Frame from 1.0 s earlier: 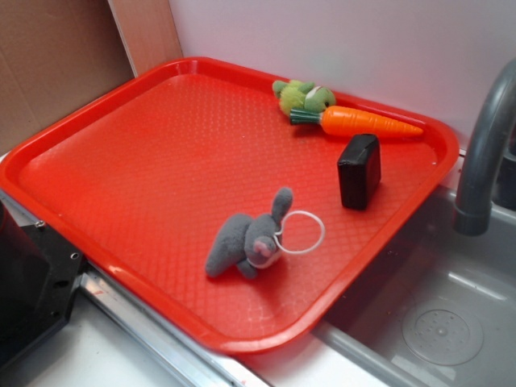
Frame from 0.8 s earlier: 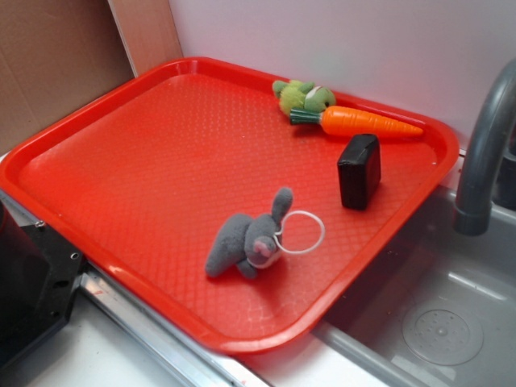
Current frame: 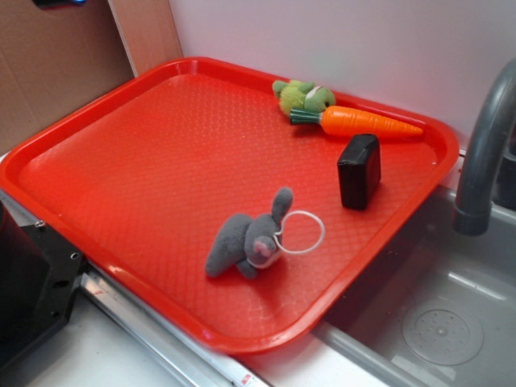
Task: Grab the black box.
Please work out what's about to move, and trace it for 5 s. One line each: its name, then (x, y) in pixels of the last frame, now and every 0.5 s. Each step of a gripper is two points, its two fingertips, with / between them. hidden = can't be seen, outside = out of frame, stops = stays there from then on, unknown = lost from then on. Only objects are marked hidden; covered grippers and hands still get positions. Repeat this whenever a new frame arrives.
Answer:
black box: (360, 172) (360, 172) (360, 172) (360, 172) (369, 174) (368, 178) (376, 181) (376, 181) (376, 181) (376, 181) (380, 180)
robot's right gripper: (91, 10)/outside (94, 10)/outside (266, 42)/(342, 47) (323, 118)/(393, 128) (327, 173)/(388, 181) (331, 168)/(397, 182) (290, 107)/(358, 118) (335, 84)/(376, 123) (357, 115)/(357, 170) (367, 109)/(346, 167) (376, 150)/(358, 199)

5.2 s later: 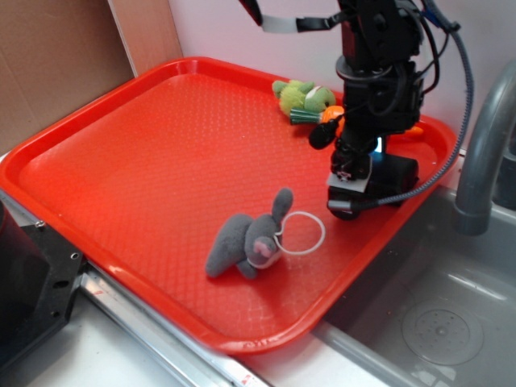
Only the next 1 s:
black box: (382, 179) (371, 168) (310, 89)
robot's right gripper: (384, 162)/(367, 208) (396, 172)/(383, 212) (288, 75)/(307, 112)

